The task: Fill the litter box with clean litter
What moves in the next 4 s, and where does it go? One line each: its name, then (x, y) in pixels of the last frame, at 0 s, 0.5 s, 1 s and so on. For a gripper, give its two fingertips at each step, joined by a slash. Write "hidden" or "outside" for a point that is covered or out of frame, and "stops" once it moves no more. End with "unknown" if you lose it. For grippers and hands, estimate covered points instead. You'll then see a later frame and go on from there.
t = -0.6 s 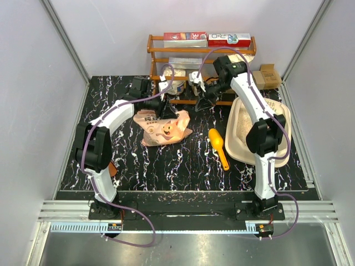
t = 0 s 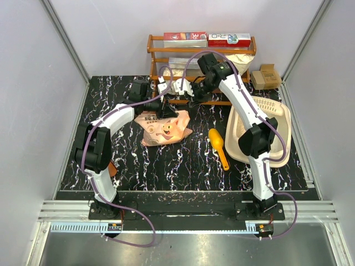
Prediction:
black bag clip: (195, 104) (192, 107) (189, 110) (185, 113) (180, 116) (179, 115) (178, 119) (178, 122) (176, 120)
robot's left gripper: (178, 115)/(178, 115) (178, 115)/(178, 115) (164, 113)/(167, 117) (153, 112)/(156, 116) (149, 111)/(153, 116) stops
robot's right gripper: (190, 104)/(190, 104) (191, 109)/(191, 109) (187, 111)/(187, 111) (185, 113)/(185, 113) (182, 115)/(182, 115) (182, 112)/(182, 112) (181, 115)/(181, 115) (179, 121)/(179, 121) (179, 126)/(178, 118)

